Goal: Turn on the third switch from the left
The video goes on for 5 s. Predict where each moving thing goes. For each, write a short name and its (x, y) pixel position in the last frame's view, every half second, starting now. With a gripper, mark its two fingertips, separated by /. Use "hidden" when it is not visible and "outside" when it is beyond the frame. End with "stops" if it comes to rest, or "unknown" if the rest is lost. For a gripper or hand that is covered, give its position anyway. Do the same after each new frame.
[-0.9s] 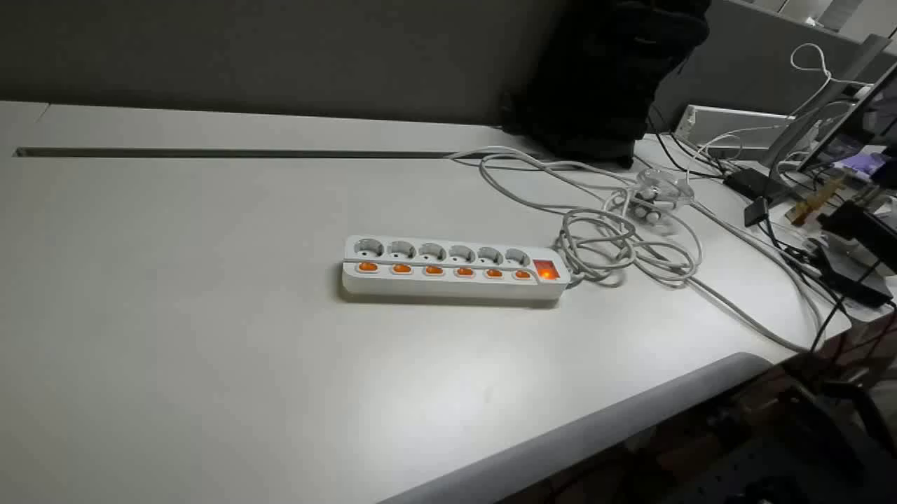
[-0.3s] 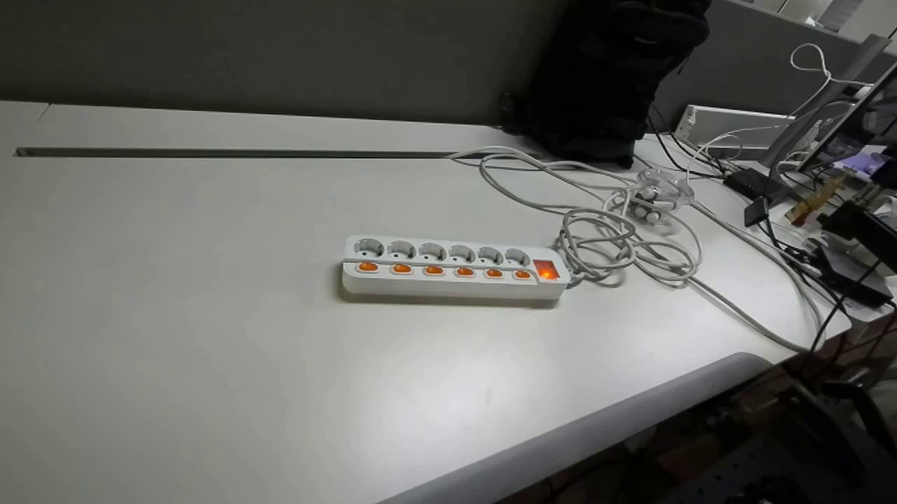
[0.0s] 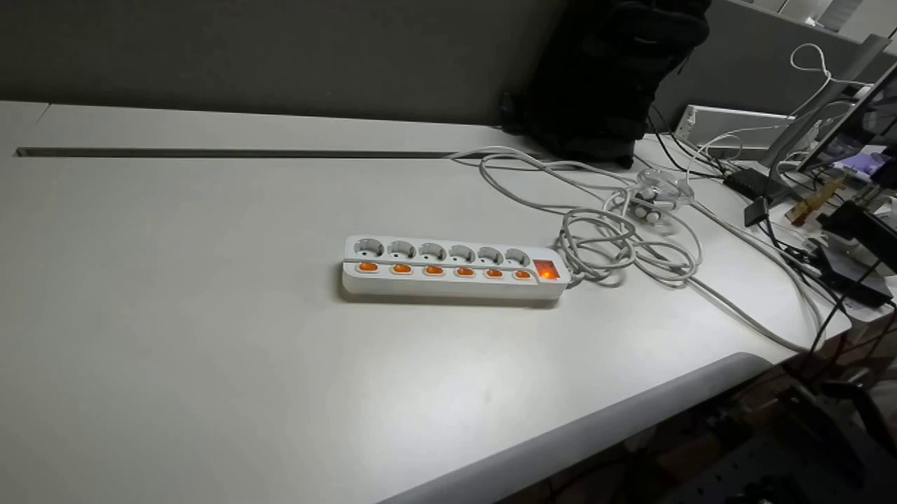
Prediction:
black robot gripper: outside outside (487, 75)/(593, 85) (471, 144)/(568, 148) (468, 153)/(562, 155) (455, 187)/(529, 188) (445, 230)/(472, 232) (431, 254)/(437, 254) (427, 266)/(432, 266) (424, 273)/(429, 273) (425, 276)/(431, 276)

